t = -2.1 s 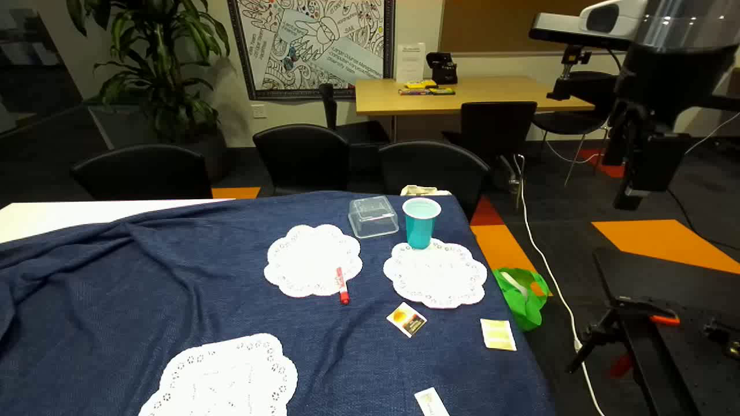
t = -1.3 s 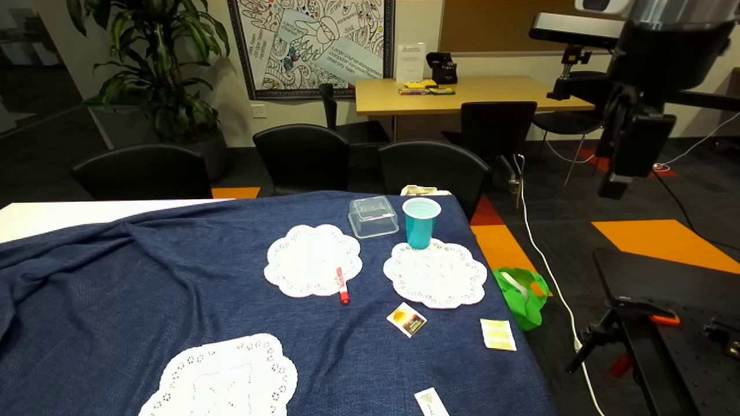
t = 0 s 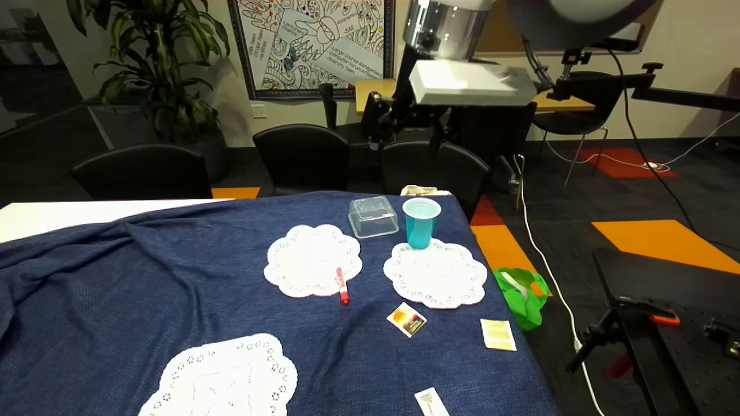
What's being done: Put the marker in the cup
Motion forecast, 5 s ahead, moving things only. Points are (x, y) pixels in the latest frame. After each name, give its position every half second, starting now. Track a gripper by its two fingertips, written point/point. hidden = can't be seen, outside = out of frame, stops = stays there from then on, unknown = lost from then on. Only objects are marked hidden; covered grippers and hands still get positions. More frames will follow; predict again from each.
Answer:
gripper: (426, 156)/(377, 158) (409, 207)/(363, 213) (409, 204)/(363, 210) (393, 220)/(348, 223) (373, 228)/(332, 232) (358, 247)/(319, 251) (354, 260)/(316, 263) (357, 267)/(320, 271) (356, 271)/(321, 276) (346, 277)/(329, 280) (337, 273)/(330, 274)

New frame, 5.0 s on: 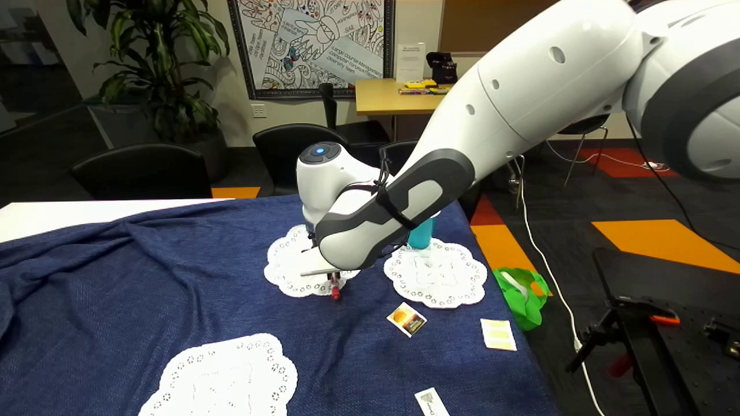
red and white marker: (334, 281) (349, 260) (364, 240) (407, 222) (451, 211) (466, 214) (467, 211) (464, 203) (459, 194) (453, 184) hidden
gripper: (337, 273)/(330, 274) (334, 255)/(326, 257) (358, 234)/(350, 237) (402, 218)/(395, 223) (441, 209)/(438, 215) (455, 212)/(453, 218) (457, 209)/(453, 215) (460, 194)/(452, 200) (457, 189)/(447, 192) (458, 171)/(447, 172) (458, 149)/(448, 148)

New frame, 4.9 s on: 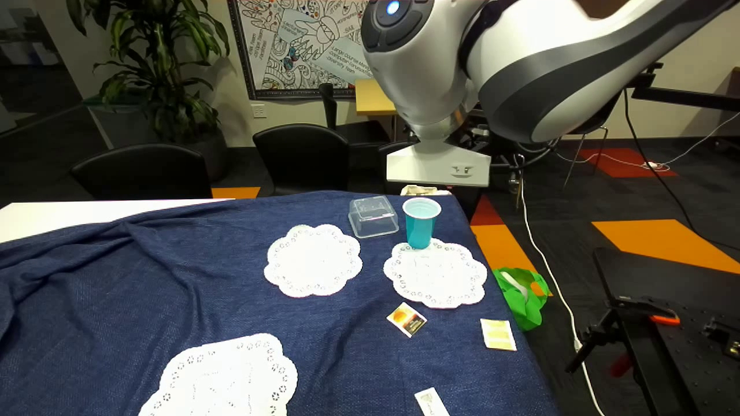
red and white marker: hidden (442, 158) (436, 165) (426, 175) hidden hidden (424, 183) (424, 186) (420, 189) hidden hidden
gripper: (458, 154)/(448, 154) (452, 140)/(443, 138) (448, 143)/(440, 141) (437, 148)/(429, 146) (432, 161)/(424, 160) (431, 173)/(424, 172) (430, 179)/(424, 178) (428, 181)/(422, 180) (425, 183)/(418, 182) (425, 188)/(419, 187) (434, 194)/(421, 190)

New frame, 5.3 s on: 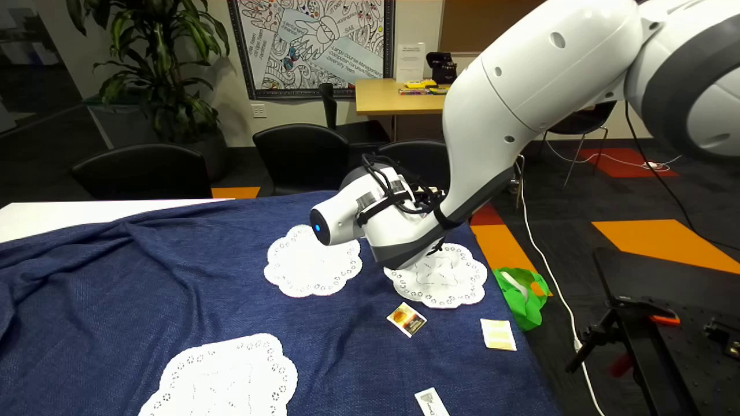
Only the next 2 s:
gripper: (439, 194)/(418, 187) (443, 184)/(415, 170) (468, 152)/(435, 138) (504, 116)/(464, 102) (507, 90)/(461, 73)

